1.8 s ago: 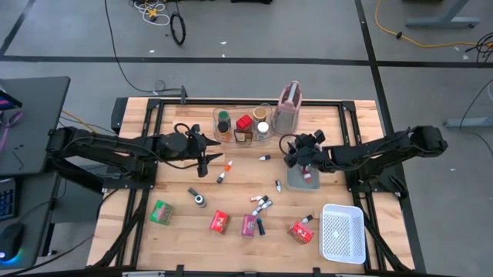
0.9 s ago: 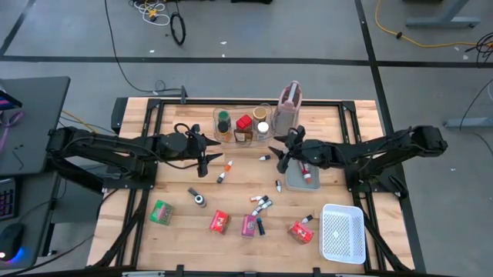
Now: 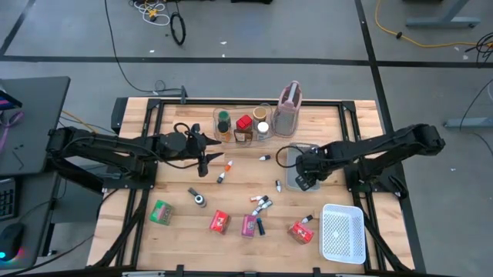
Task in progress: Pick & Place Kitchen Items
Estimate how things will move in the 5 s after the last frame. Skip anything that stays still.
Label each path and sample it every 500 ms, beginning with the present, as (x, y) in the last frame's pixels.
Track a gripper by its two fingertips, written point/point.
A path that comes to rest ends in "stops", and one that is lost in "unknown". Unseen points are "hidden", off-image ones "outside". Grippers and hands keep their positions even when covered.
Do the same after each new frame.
robot's right gripper: (307, 182)/(315, 177) (303, 180)/(311, 175) (306, 182)/(312, 177) (302, 176)/(306, 172) (306, 162)/(309, 156) (301, 157)/(303, 150) (296, 154)/(300, 147) (279, 145)/(282, 138) (263, 147)/(266, 139) (263, 147)/(266, 139) (255, 144)/(256, 135)

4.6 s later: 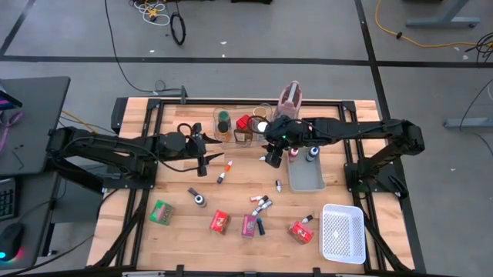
dark bottle with white cap: (200, 201) (200, 201) (200, 201) (200, 201) (200, 201) (200, 201) (200, 201) (201, 200) (202, 198) (202, 195) (204, 192)
robot's left gripper: (222, 143)/(224, 153) (222, 142)/(224, 153) (217, 146)/(218, 156) (205, 173)/(204, 184) (203, 190)/(199, 201) (204, 193)/(201, 204) (204, 195)/(201, 205) (205, 193)/(203, 203) (205, 194)/(204, 203) (203, 190)/(203, 200) (205, 188)/(205, 196)
robot's right gripper: (263, 147)/(266, 139) (250, 143)/(252, 133) (248, 144)/(250, 132) (248, 144)/(250, 132) (248, 144)/(250, 132) (248, 144)/(250, 132) (248, 144)/(250, 132) (248, 144)/(250, 132) (247, 144)/(250, 131) (247, 150)/(249, 137) (243, 154)/(244, 142)

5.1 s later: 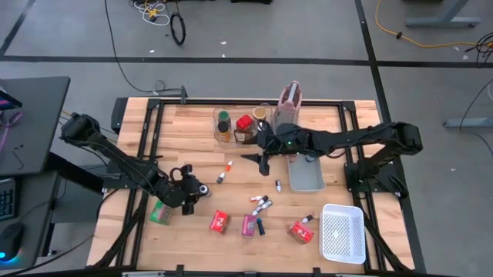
dark bottle with white cap: (205, 191) (215, 176) (220, 170) (222, 168) (234, 156) (250, 142) (265, 132) (283, 141) (300, 150) (303, 153) (303, 155)
robot's left gripper: (206, 187)/(207, 194) (218, 170)/(220, 178) (222, 164)/(224, 172) (225, 164)/(226, 172) (225, 163)/(226, 171) (225, 160)/(227, 172) (223, 156)/(226, 169) stops
robot's right gripper: (241, 156)/(242, 144) (227, 175)/(227, 163) (217, 176)/(217, 163) (217, 173)/(217, 161) (217, 167)/(217, 161) (220, 164)/(221, 158) (263, 136)/(267, 131) (291, 145)/(296, 142) (297, 150)/(302, 147) (300, 145)/(306, 142) (298, 144)/(306, 140)

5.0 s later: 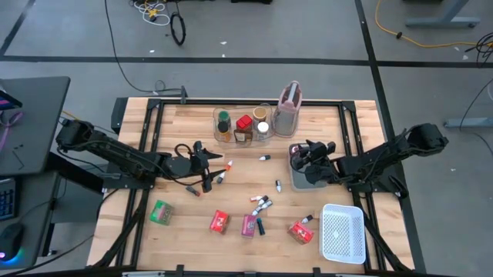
robot's right gripper: (298, 144)/(306, 140) (284, 143)/(292, 137) (264, 157)/(268, 148) (247, 167)/(250, 158) (260, 162)/(262, 154) (265, 159)/(266, 150) (267, 172)/(269, 163) (267, 179)/(268, 171) (262, 170)/(264, 162) (264, 161)/(265, 152) (266, 165)/(266, 156)

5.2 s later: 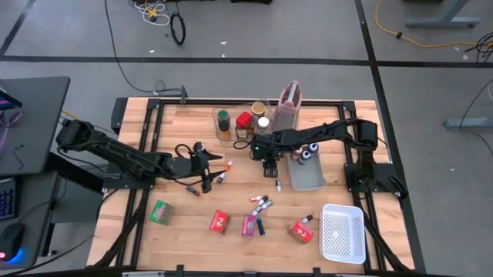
robot's left gripper: (222, 158)/(226, 171) (222, 158)/(226, 171) (222, 158)/(226, 171) (222, 158)/(226, 171) (223, 158)/(226, 172) (225, 155)/(228, 168) (219, 162)/(223, 173) (201, 185)/(199, 196) (194, 181)/(193, 193) (193, 182)/(192, 188) (196, 180)/(196, 185)
robot's right gripper: (266, 165)/(266, 158) (265, 166)/(266, 163) (281, 167)/(283, 164) (299, 175)/(301, 171) (295, 176)/(300, 169) (281, 165)/(285, 157) (262, 170)/(263, 161) (260, 172)/(260, 163) stops

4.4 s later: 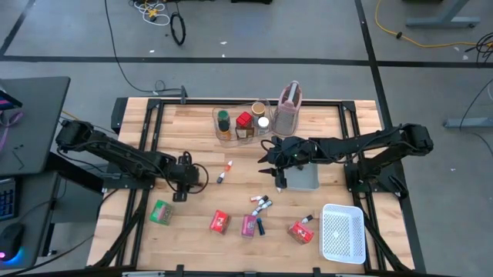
small dark tube with red cap: hidden hidden (227, 166) (230, 161) (230, 158) (230, 156) (234, 156) (244, 154) hidden hidden (300, 177)
robot's left gripper: (194, 179)/(193, 187) (193, 182)/(193, 186) (220, 170)/(221, 175) (231, 159)/(232, 165) (231, 154)/(233, 160) (231, 154)/(233, 160) (231, 154)/(233, 160) (231, 154)/(233, 162) stops
robot's right gripper: (259, 171)/(258, 163) (259, 171)/(258, 163) (250, 157)/(251, 148) (240, 158)/(240, 148) (233, 161)/(234, 151) (230, 160)/(230, 150) (230, 156)/(230, 152) (234, 158)/(235, 153) (280, 161)/(282, 158) (292, 169)/(295, 166) (285, 167)/(290, 161)

